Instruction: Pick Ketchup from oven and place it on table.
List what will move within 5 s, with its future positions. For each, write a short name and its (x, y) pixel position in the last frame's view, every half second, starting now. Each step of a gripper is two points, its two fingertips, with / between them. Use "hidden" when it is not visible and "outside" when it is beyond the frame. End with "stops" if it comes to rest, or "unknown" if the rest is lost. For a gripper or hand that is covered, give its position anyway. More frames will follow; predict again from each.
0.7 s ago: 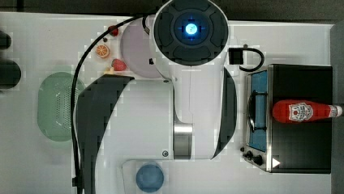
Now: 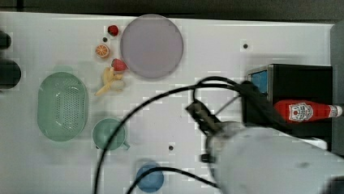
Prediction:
red ketchup bottle: (305, 111) (305, 111) (305, 111) (306, 110) (306, 109) (313, 110) (315, 109) (313, 98) hidden hidden hidden
gripper: (229, 149)/(200, 115) (278, 129)/(261, 95) (307, 131)/(299, 100) (312, 122)/(309, 92) (299, 122)/(299, 95) (296, 122)/(296, 102) (304, 122)/(303, 102) (306, 113)/(301, 91) (253, 86)/(239, 60) (194, 98)/(176, 82) (183, 114)/(168, 102)

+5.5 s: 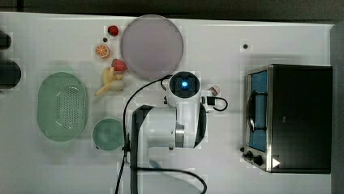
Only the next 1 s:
gripper: (189, 121)/(176, 109) (193, 127)/(177, 111) (198, 113)/(180, 94)

